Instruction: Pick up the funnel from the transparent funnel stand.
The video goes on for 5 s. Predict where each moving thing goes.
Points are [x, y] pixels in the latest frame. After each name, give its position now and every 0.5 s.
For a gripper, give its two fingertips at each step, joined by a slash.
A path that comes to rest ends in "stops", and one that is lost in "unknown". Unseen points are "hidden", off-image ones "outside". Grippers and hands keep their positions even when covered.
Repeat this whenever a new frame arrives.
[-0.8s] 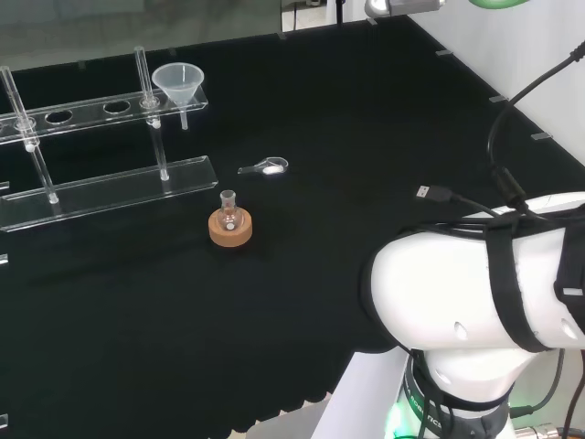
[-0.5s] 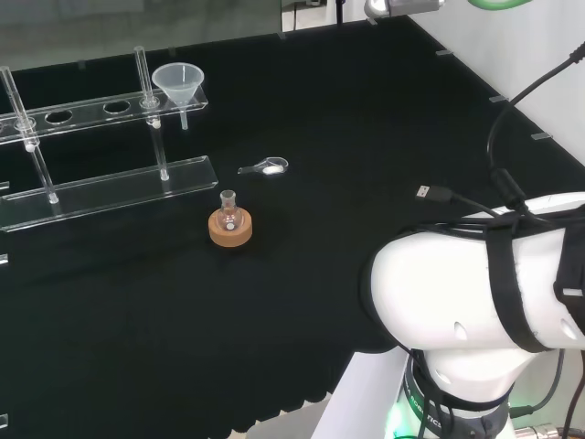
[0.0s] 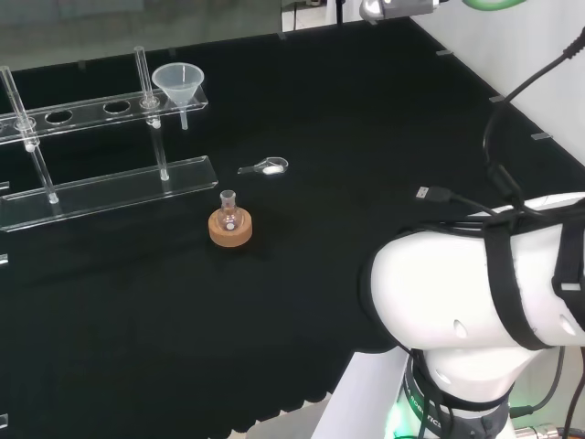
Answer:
robot gripper: outside outside [237, 12]/[288, 9] [220, 26]/[270, 18] [193, 50]/[241, 32] [170, 72]/[216, 45] [164, 82]/[207, 56] [158, 93]/[197, 67] [154, 99]/[191, 73] [154, 100]/[189, 73] [158, 103]/[188, 76]

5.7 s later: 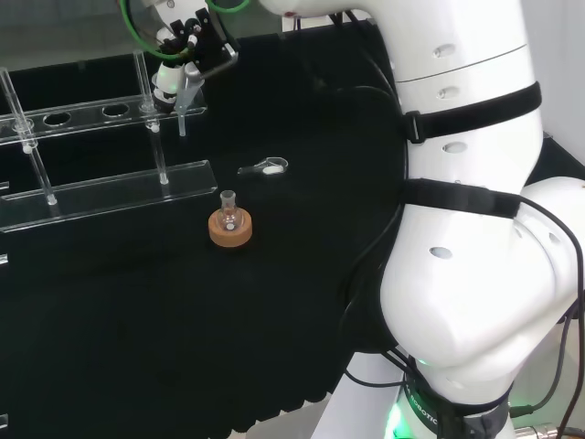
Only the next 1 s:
translucent plastic funnel: [179, 93] [174, 67] [173, 39]
robot gripper: [163, 107]/[186, 80] [159, 81]/[182, 57] [157, 55]/[181, 29]

